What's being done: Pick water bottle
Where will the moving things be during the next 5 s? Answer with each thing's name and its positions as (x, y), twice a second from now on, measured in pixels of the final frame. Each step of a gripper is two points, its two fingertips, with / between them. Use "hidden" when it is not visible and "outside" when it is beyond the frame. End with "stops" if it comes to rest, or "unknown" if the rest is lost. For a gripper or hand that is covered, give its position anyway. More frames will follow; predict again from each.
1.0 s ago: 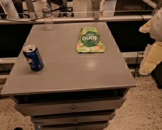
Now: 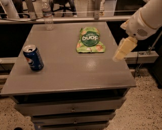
robot gripper: (114, 60)/(121, 26) (93, 47)/(103, 19) (80, 38)/(93, 13) (72, 32)/(87, 10) (64, 30)/(80, 11) (55, 27)/(71, 10) (50, 26)/(65, 9) (47, 26)/(62, 9) (45, 27)/(60, 10) (43, 27)/(59, 10) (41, 26)/(57, 9)

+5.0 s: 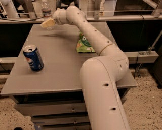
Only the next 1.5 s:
robot gripper: (41, 26)/(57, 9) (39, 23)/(53, 9) (40, 19)/(48, 12) (43, 17)/(50, 11)

